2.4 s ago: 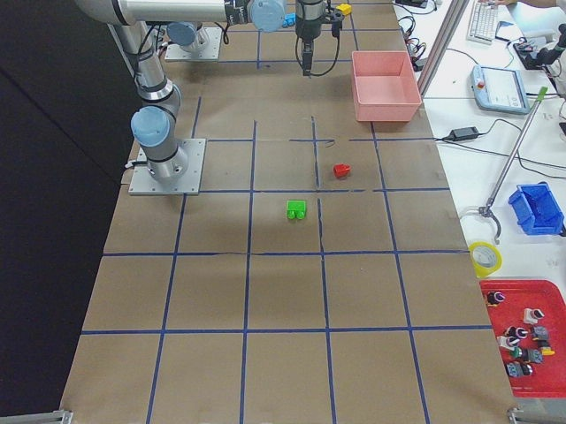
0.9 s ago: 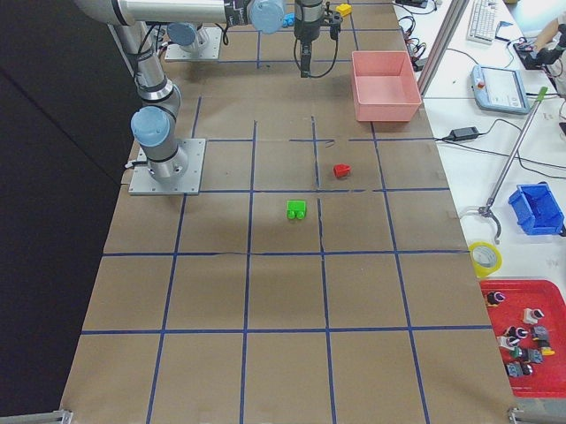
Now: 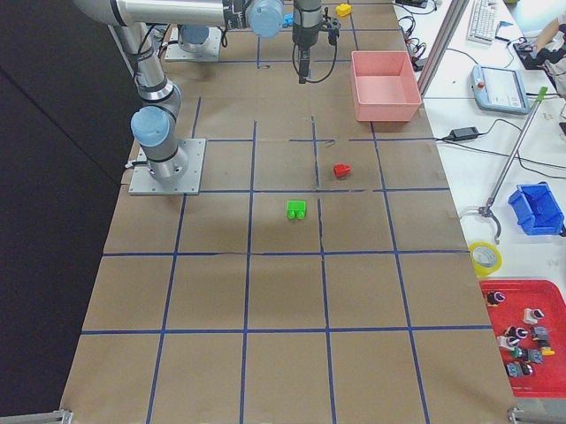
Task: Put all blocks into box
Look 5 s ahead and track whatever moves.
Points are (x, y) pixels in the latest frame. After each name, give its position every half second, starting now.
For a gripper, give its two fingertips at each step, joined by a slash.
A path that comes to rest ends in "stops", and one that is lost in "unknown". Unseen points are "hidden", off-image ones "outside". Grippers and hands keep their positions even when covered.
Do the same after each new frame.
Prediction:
robot's left gripper: outside outside outside outside outside/(298, 5) (291, 7)/(299, 15) (292, 12)/(300, 19) (291, 15)/(300, 23) (289, 18)/(297, 25) stops
robot's right gripper: (303, 67)/(303, 84) (311, 92)/(313, 111) (317, 129)/(318, 150) (309, 164)/(309, 186) (298, 186)/(296, 208) (297, 194)/(294, 216) (297, 198)/(295, 220) stops

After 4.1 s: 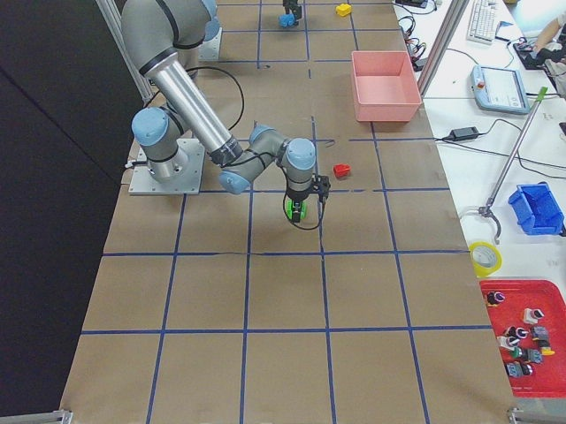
green block: (296, 209) (296, 209) (296, 209) (296, 209) (300, 208) (308, 205) (317, 190) (328, 161) (336, 128) (343, 97) (356, 79)
blue block: (288, 19) (289, 18) (290, 18) (292, 13) hidden hidden hidden (369, 32) (372, 51) (375, 70) (375, 84)
robot's left gripper: (289, 18)/(297, 25) (289, 18)/(297, 25) (291, 20)/(296, 25) (296, 10)/(302, 15) outside outside (362, 0)/(362, 7) (374, 31)/(375, 38) (378, 62)/(379, 70) (381, 65)/(382, 74) (383, 39)/(386, 51)
robot's right gripper: (297, 200)/(295, 221) (299, 201)/(297, 222) (297, 201)/(295, 222) (297, 205)/(295, 219) (301, 205)/(299, 220) (309, 202)/(308, 217) (317, 186)/(317, 201) (327, 159)/(328, 175) (334, 128)/(335, 143) (344, 91)/(344, 106) (356, 74)/(357, 90)

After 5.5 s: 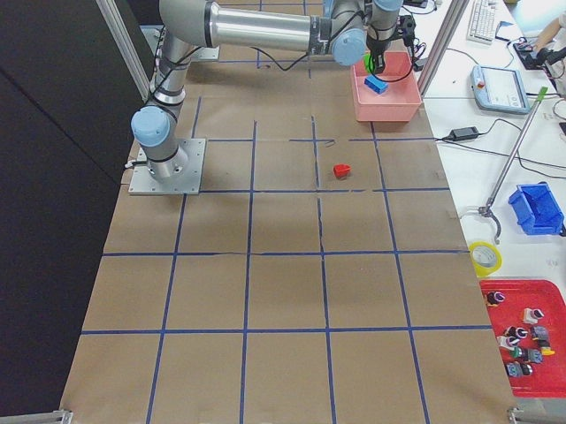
green block: (372, 63) (381, 61) (376, 68) (369, 88) (369, 100) hidden hidden hidden hidden (371, 102) (371, 102)
robot's left gripper: outside/(380, 8) outside outside outside outside outside/(352, 1) (341, 3)/(353, 9) (336, 8)/(348, 14) stops
robot's right gripper: (376, 55)/(379, 70) (379, 58)/(385, 70) (376, 64)/(383, 75) (380, 63)/(388, 75) (379, 57)/(391, 72) (375, 53)/(388, 68) (367, 75)/(377, 94) (359, 112)/(366, 131) (346, 136)/(352, 156) (337, 152)/(342, 171) (338, 160)/(343, 179)

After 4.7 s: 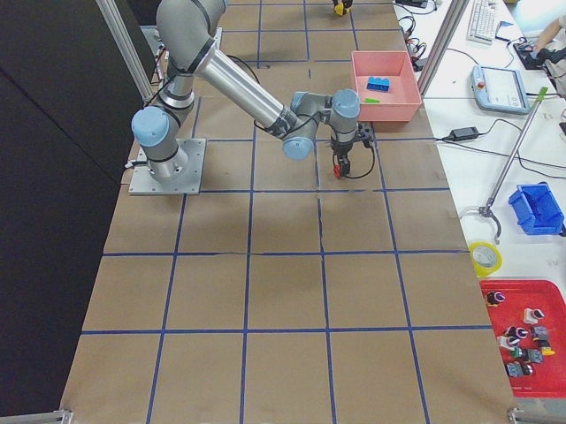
red block: (341, 170) (343, 170) (344, 169) (346, 168) (348, 145) (350, 119) (353, 95) (358, 80) (366, 67) (375, 55) (372, 67)
yellow block: (341, 9) hidden hidden hidden hidden hidden (390, 57) (387, 70) (386, 78) stops
robot's left gripper: (336, 10)/(345, 14) (337, 9)/(345, 13) outside/(350, 1) outside (372, 8)/(376, 14) (382, 30)/(384, 37) (384, 55)/(387, 62) (385, 49)/(390, 59) (375, 10)/(379, 21) outside/(343, 7) outside/(312, 7)
robot's right gripper: (337, 156)/(342, 175) (338, 161)/(343, 180) (339, 164)/(343, 179) (342, 167)/(345, 174) (350, 151)/(353, 159) (347, 124)/(349, 132) (351, 94)/(353, 102) (356, 78)/(357, 86) (365, 63)/(366, 71) (375, 52)/(375, 59) (376, 52)/(377, 62)

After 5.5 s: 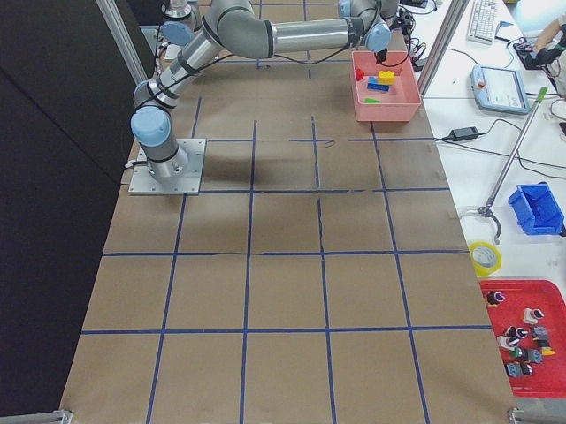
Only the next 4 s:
robot's right gripper: (376, 45)/(379, 63) (374, 48)/(380, 66) (358, 52)/(365, 70) (320, 51)/(326, 69) (298, 66)/(302, 83) (292, 71)/(295, 88) stops

